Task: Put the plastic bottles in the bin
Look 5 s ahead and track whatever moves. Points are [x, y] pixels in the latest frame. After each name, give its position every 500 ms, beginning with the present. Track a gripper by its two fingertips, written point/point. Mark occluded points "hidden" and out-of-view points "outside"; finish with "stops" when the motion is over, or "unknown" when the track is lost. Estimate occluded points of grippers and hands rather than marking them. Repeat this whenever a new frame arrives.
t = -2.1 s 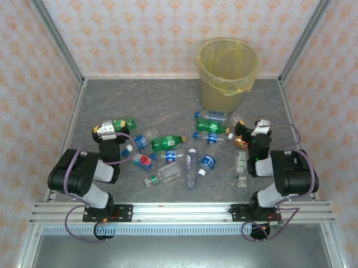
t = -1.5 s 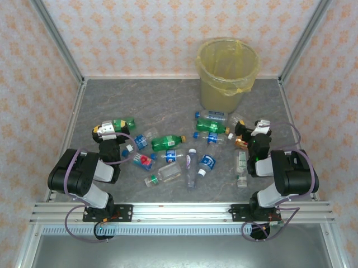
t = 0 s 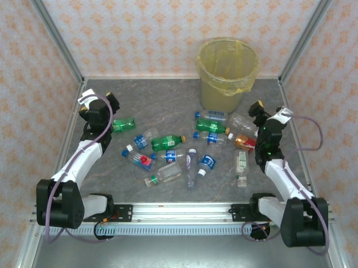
clear bottle with white label: [242, 169] [242, 169] [242, 169] [242, 169] [240, 171] [239, 173] [239, 173] [238, 175] [235, 176] [233, 175] [231, 168]
robot's left gripper: [88, 106]/[107, 95] [106, 116]/[123, 107] [139, 125]/[156, 121] [133, 121]/[149, 116] [141, 125]/[155, 121] [142, 125]/[156, 121] stops
robot's right gripper: [260, 103]/[277, 114] [258, 102]/[273, 115] [237, 130]/[254, 141] [234, 145]/[251, 155] [231, 150]/[245, 158] [229, 154]/[245, 162] [228, 155]/[247, 165] [228, 159]/[246, 168] [227, 160]/[242, 167] [228, 160]/[239, 165] [228, 156]/[239, 160]

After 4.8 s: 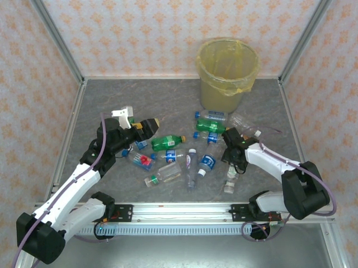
clear bottle with white label: [232, 175] [230, 159] [233, 112] [233, 63] [229, 63] [228, 64] hidden hidden hidden hidden hidden
robot's left gripper: [144, 124]/[157, 121] [143, 121]/[157, 118] [138, 113]/[153, 111] [133, 114]/[149, 112] [128, 114]/[145, 112] [128, 115]/[145, 112] [127, 115]/[144, 112] [126, 124]/[143, 117] [112, 133]/[128, 120] [106, 132]/[115, 115] [110, 136]/[117, 120]
robot's right gripper: [228, 159]/[239, 164] [228, 142]/[239, 148] [237, 91]/[248, 98] [239, 39]/[250, 48] [234, 40]/[244, 48] [233, 41]/[244, 49] [228, 38]/[247, 51] [215, 57]/[236, 67] [202, 94]/[223, 100] [202, 98]/[222, 103] [210, 100]/[230, 107]

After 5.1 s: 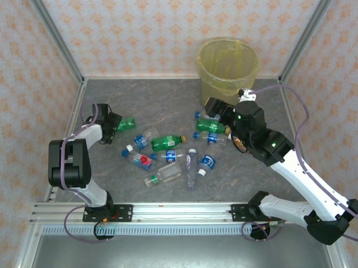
green bottle with yellow cap: [119, 125] [119, 125] [120, 123] [123, 108] [143, 90] [162, 87] [170, 87] [177, 84] [204, 73] [228, 71] [218, 86]
robot's left gripper: [110, 136]/[117, 120] [112, 131]/[118, 117] [113, 126]/[117, 117] [112, 112]/[116, 102] [137, 89]/[142, 81] [159, 84]/[163, 77] [166, 84]/[170, 78] [163, 84]/[170, 75] [140, 78]/[150, 65] [135, 95]/[147, 84] [133, 104]/[146, 93]
robot's right gripper: [211, 100]/[231, 107] [212, 101]/[232, 108] [211, 102]/[231, 109] [208, 101]/[228, 108] [195, 97]/[213, 101] [171, 99]/[186, 100] [166, 96]/[176, 97] [167, 94]/[175, 95] [200, 79]/[208, 83] [229, 63]/[238, 70] [224, 56]/[239, 67]

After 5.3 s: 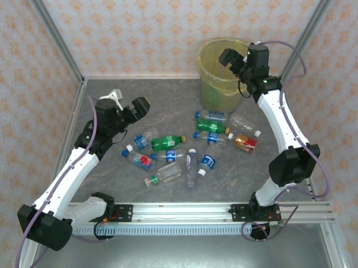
blue-label bottle with white cap: [209, 159] [209, 159] [209, 159] [209, 159] [209, 159] [210, 159] [216, 144] [224, 121] [234, 84] [232, 59] [228, 61]
robot's left gripper: [132, 111]/[146, 101] [131, 129]/[145, 119] [143, 135]/[158, 127] [149, 136]/[164, 131] [147, 137]/[162, 132] [146, 137]/[161, 132] [146, 135]/[161, 131] [150, 126]/[165, 122] [146, 114]/[160, 111] [136, 109]/[150, 104] [129, 111]/[144, 106]
robot's right gripper: [224, 56]/[240, 67] [213, 69]/[231, 78] [205, 111]/[224, 119] [209, 138]/[225, 147] [205, 148]/[219, 156] [206, 152]/[217, 159] [210, 146]/[220, 152] [225, 109]/[234, 116] [239, 70]/[249, 78] [239, 38]/[251, 46] [232, 48]/[242, 54]

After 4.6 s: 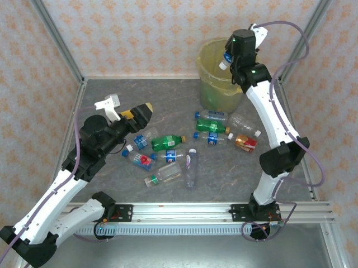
blue-label bottle with white cap: [232, 54] [227, 63] hidden hidden hidden hidden hidden hidden hidden hidden hidden
slim clear bottle with purple label: [191, 169] [191, 169] [191, 169] [191, 169] [191, 169] [191, 169] [191, 169] [192, 169] [196, 160] [205, 139] [215, 117]
robot's left gripper: [135, 110]/[149, 105] [129, 111]/[144, 106] [129, 109]/[145, 104] [137, 111]/[153, 108] [143, 115]/[160, 112] [145, 122]/[162, 120] [144, 123]/[162, 121] [143, 125]/[161, 122] [142, 126]/[160, 123] [144, 126]/[162, 123] [147, 122]/[164, 119]
robot's right gripper: [237, 38]/[248, 46] [231, 49]/[242, 55] [226, 46]/[245, 56] [232, 53]/[254, 63] [215, 91]/[237, 97] [194, 135]/[214, 140] [188, 155]/[204, 160] [186, 165]/[200, 168] [187, 167]/[200, 170] [190, 162]/[201, 165] [201, 124]/[211, 128]

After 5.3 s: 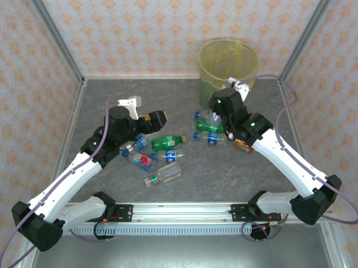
slim clear bottle with purple label: [221, 104] [237, 66] [237, 51] hidden hidden hidden hidden hidden hidden hidden hidden
red-flower-label bottle with blue cap: [139, 160] [139, 160] [139, 160] [139, 160] [139, 160] [139, 160] [139, 160] [141, 160] [139, 164] [136, 167] [134, 170]
robot's left gripper: [148, 117]/[164, 114] [147, 115]/[163, 112] [141, 115]/[158, 112] [140, 116]/[157, 112] [139, 117]/[156, 113] [140, 139]/[156, 137] [145, 165]/[160, 164] [150, 168]/[166, 169] [150, 168]/[167, 169] [149, 173]/[167, 175] [148, 179]/[166, 181]
robot's right gripper: [216, 97]/[228, 102] [234, 61]/[246, 67] [236, 45]/[247, 52] [229, 41]/[247, 50] [226, 46]/[247, 56] [216, 75]/[237, 83] [216, 83]/[237, 92] [213, 87]/[233, 96] stops

